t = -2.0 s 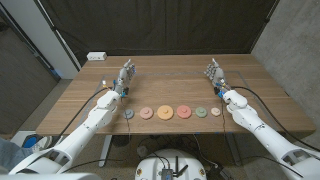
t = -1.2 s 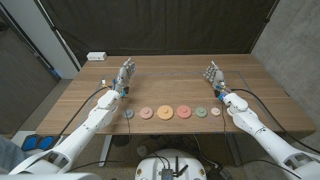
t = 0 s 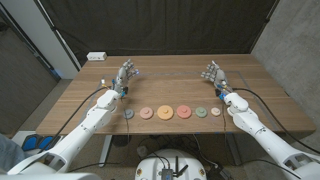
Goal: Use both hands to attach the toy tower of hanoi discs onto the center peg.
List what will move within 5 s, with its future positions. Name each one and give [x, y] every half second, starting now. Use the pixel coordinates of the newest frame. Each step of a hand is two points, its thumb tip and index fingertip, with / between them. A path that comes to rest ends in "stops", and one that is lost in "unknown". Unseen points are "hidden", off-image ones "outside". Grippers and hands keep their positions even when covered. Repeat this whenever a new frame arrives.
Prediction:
left robot hand: [130, 59]/[133, 63] [130, 60]/[133, 64] [130, 60]/[133, 64] [130, 60]/[133, 64] [131, 61]/[133, 65] [133, 62]/[133, 65] [134, 64]/[133, 66] [135, 65]/[132, 66] [138, 68]/[131, 65] [139, 69]/[131, 64] [140, 69]/[131, 63]
right robot hand: [213, 61]/[208, 66] [211, 61]/[207, 65] [213, 61]/[208, 65] [212, 62]/[208, 66] [211, 63]/[209, 66] [211, 63]/[209, 67] [211, 64]/[209, 67] [209, 65]/[209, 68] [207, 67]/[210, 66] [204, 69]/[211, 66] [203, 71]/[210, 66]

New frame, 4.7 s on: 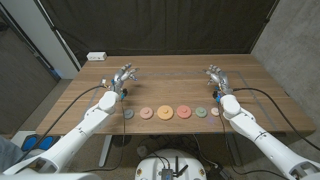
left robot hand: [139, 69]/[131, 64] [140, 70]/[132, 63] [141, 70]/[132, 62] [142, 70]/[132, 61] [142, 69]/[132, 58] [140, 69]/[131, 57] [139, 71]/[130, 57] [138, 72]/[131, 59] [138, 74]/[132, 62] [138, 75]/[133, 64] [137, 76]/[132, 66]
right robot hand: [203, 70]/[210, 66] [203, 71]/[210, 66] [203, 72]/[210, 66] [203, 73]/[210, 66] [203, 73]/[210, 63] [202, 74]/[209, 62] [202, 75]/[207, 62] [202, 78]/[206, 65] [201, 79]/[205, 67] [199, 80]/[204, 70] [198, 82]/[202, 72]

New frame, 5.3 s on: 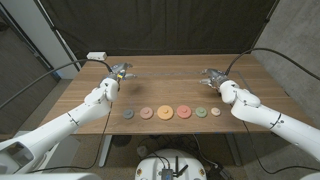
right robot hand: [198, 82]/[201, 73] [199, 85]/[202, 74] [200, 87]/[202, 76] [201, 91]/[204, 79] [202, 93]/[205, 81] [202, 97]/[205, 84] [202, 101]/[204, 88] [202, 106]/[205, 92] [202, 109]/[205, 94] [199, 111]/[201, 94] [193, 111]/[194, 94]

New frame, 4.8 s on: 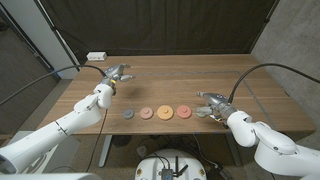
right robot hand: [195, 111]/[196, 94] [191, 112]/[191, 94] [187, 112]/[188, 94] [184, 112]/[185, 95] [183, 113]/[184, 96] [183, 114]/[183, 97] [182, 115]/[183, 97] [182, 116]/[182, 99] [182, 118]/[183, 101] stops

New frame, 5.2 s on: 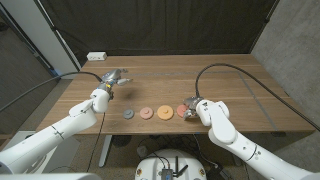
coral red disc: [184, 111] [185, 111] [185, 111] [185, 111] [185, 110] [184, 108] [181, 107] [177, 106] [172, 106] [167, 106] [165, 107]
left robot hand: [133, 80]/[127, 71] [133, 80]/[129, 71] [133, 81]/[129, 72] [133, 81]/[128, 72] [133, 80]/[128, 71] [133, 80]/[128, 71] [133, 80]/[128, 71] [132, 80]/[127, 72] [130, 81]/[125, 73] [128, 82]/[123, 74] [127, 82]/[122, 74]
right robot hand: [184, 119]/[183, 102] [185, 118]/[183, 102] [185, 119]/[184, 103] [186, 119]/[185, 103] [185, 117]/[184, 101] [184, 116]/[183, 100] [182, 115]/[180, 98] [178, 114]/[175, 97] [173, 113]/[170, 97] [169, 113]/[165, 97] [166, 115]/[162, 99]

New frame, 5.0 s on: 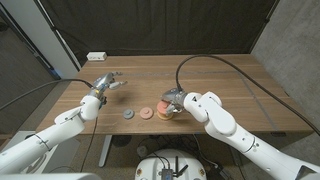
right robot hand: [166, 115]/[162, 99] [166, 116]/[161, 100] [166, 116]/[161, 100] [166, 117]/[160, 102] [167, 118]/[161, 102] [167, 118]/[162, 103] [168, 118]/[162, 103] [169, 118]/[163, 103] [171, 116]/[165, 101] [173, 114]/[167, 99] [176, 109]/[172, 95]

